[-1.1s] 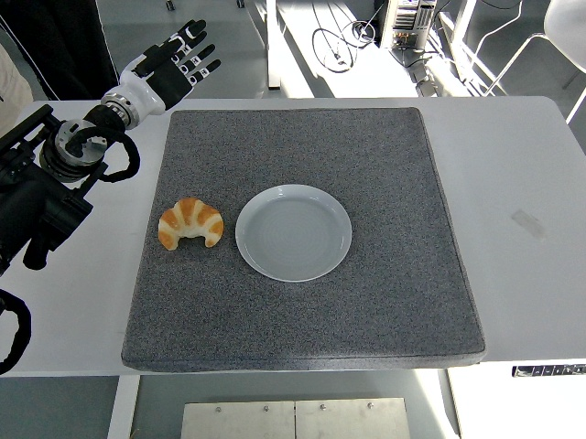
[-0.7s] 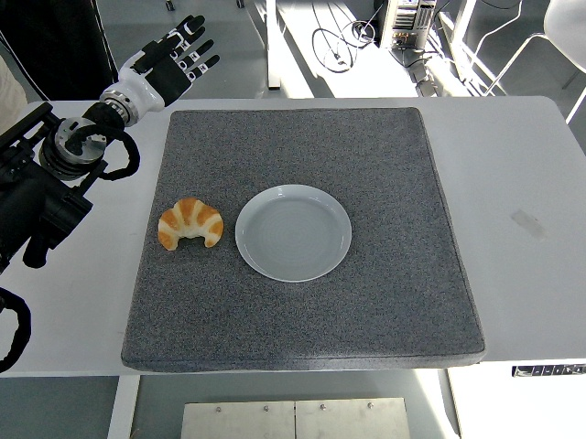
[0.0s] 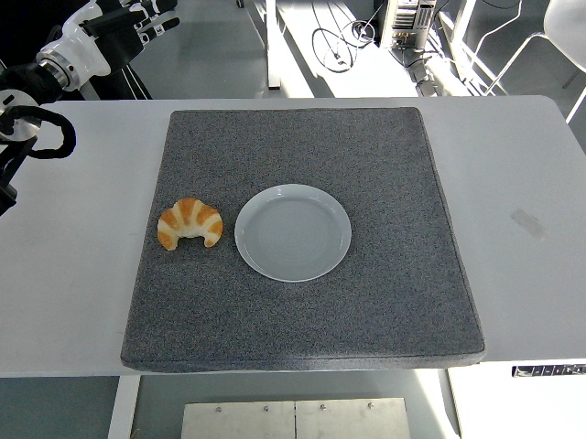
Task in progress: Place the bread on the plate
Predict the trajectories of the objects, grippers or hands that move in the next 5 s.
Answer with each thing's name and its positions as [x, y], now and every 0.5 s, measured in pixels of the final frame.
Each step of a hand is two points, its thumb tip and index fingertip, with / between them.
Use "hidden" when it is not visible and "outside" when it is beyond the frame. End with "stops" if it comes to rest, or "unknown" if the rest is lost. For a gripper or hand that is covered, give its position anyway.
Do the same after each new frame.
croissant bread: [190, 222] [190, 222] [190, 222] [190, 222] [190, 222] [190, 222] [190, 222] [190, 224] [188, 227] [191, 175] [215, 141]
black and white robot hand: [176, 2]/[152, 0] [202, 103]/[214, 13] [161, 171]/[191, 101] [154, 208]/[195, 145] [166, 240]/[206, 180] [179, 248]/[217, 189] [186, 245]/[221, 189] [191, 241]/[221, 196] [192, 234]/[213, 205] [196, 179]/[215, 153] [220, 144]/[241, 117]

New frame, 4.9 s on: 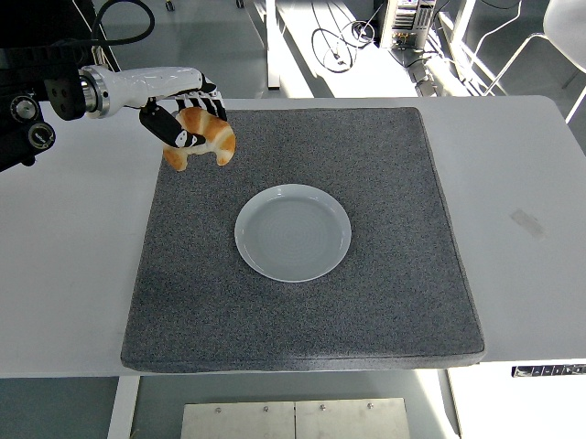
croissant bread: [199, 136] [261, 153] [311, 183] [298, 214] [304, 225] [299, 221] stops
black and white robot hand: [204, 140]/[224, 112] [267, 158]/[290, 131] [317, 187]/[341, 161] [304, 218]/[327, 194] [309, 228]/[332, 205] [303, 229]/[328, 203] [300, 217]/[345, 156] [319, 132]/[343, 60] [277, 32]/[256, 0] [248, 18]/[226, 4] [228, 39]/[219, 24]

